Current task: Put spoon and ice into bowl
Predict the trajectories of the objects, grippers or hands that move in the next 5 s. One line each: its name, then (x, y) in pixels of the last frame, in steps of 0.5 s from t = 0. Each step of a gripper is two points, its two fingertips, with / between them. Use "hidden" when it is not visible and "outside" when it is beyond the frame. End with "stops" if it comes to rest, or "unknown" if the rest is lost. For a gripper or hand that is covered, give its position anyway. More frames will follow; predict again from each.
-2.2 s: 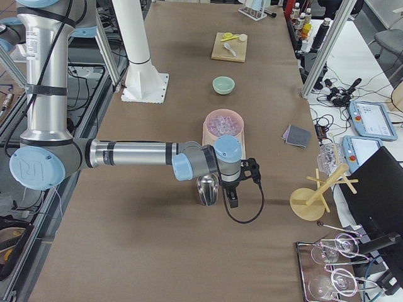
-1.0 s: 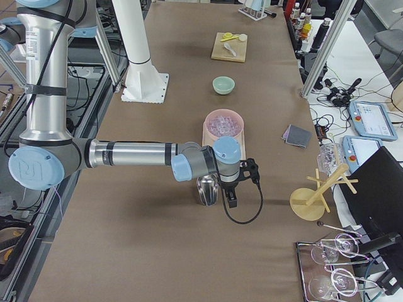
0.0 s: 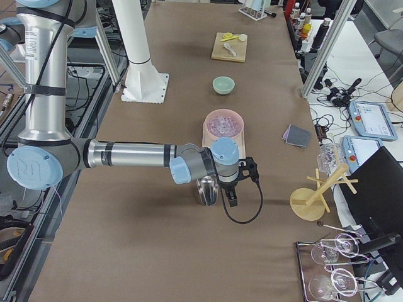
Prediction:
clear ice cube: (222, 123) hidden hidden (222, 123) (222, 123) (222, 123) (222, 123) (223, 120) (225, 113) (226, 105) (225, 91)
robot's left gripper: outside/(224, 1) outside/(225, 1) (231, 1)/(229, 6) (233, 14)/(232, 18) (235, 23)/(233, 28) (236, 26)/(235, 31) (236, 26)/(235, 31) (236, 26)/(235, 31) (236, 26)/(235, 31) (237, 31)/(235, 36) (234, 41)/(231, 46)
robot's right gripper: (226, 182)/(232, 202) (227, 176)/(233, 196) (227, 153)/(235, 171) (222, 121)/(227, 135) (221, 112)/(226, 122) (219, 113)/(223, 122) (218, 116)/(222, 123) (219, 118)/(221, 123) (220, 118)/(222, 121) (225, 99)/(226, 102) (223, 82)/(224, 85)

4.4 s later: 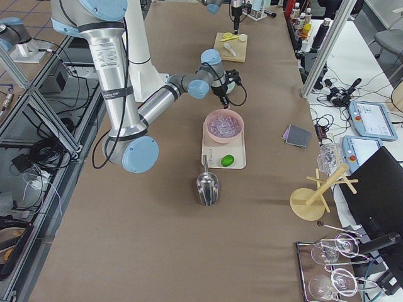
white spoon: (230, 49) hidden hidden hidden hidden (230, 49) (230, 49) (230, 49) (229, 52) (226, 62) (225, 71)
clear ice cube: (227, 108) (226, 94) (225, 82) (224, 83) (224, 84) (221, 87) (220, 87) (220, 87) (220, 87) hidden hidden
robot's left gripper: (237, 29)/(235, 35) (235, 39)/(231, 45) (234, 44)/(229, 49) (233, 47)/(228, 52) (232, 50)/(225, 54) (236, 48)/(229, 52) (234, 48)/(229, 52) (231, 51)/(230, 52) (231, 52)/(230, 53) (233, 61)/(232, 62) (230, 75)/(229, 76)
robot's right gripper: (224, 105)/(226, 108) (223, 84)/(224, 87) (225, 79)/(225, 82) (223, 77)/(224, 81) (223, 73)/(224, 84) (220, 78)/(222, 89) (219, 78)/(221, 90) (221, 78)/(223, 90) (226, 78)/(228, 90) (234, 97)/(239, 110) (237, 115)/(243, 130)

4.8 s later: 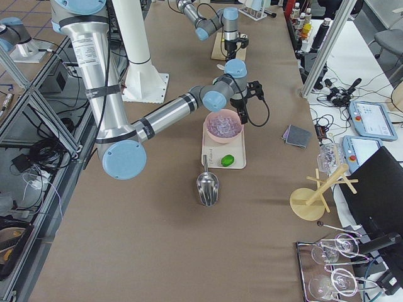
white spoon: (224, 69) (226, 75) (227, 80) (229, 85) stops
robot's left gripper: (231, 70)/(230, 71) (230, 79)/(229, 80) (234, 74)/(231, 79) (243, 47)/(240, 53) (244, 20)/(241, 26) outside/(231, 4) stops
robot's right gripper: (237, 109)/(243, 123) (236, 121)/(242, 137) (234, 125)/(240, 140) (236, 132)/(242, 148) (239, 153)/(247, 170) (237, 170)/(246, 188) (236, 181)/(245, 200) (235, 185)/(244, 204) (237, 187)/(246, 206) stops

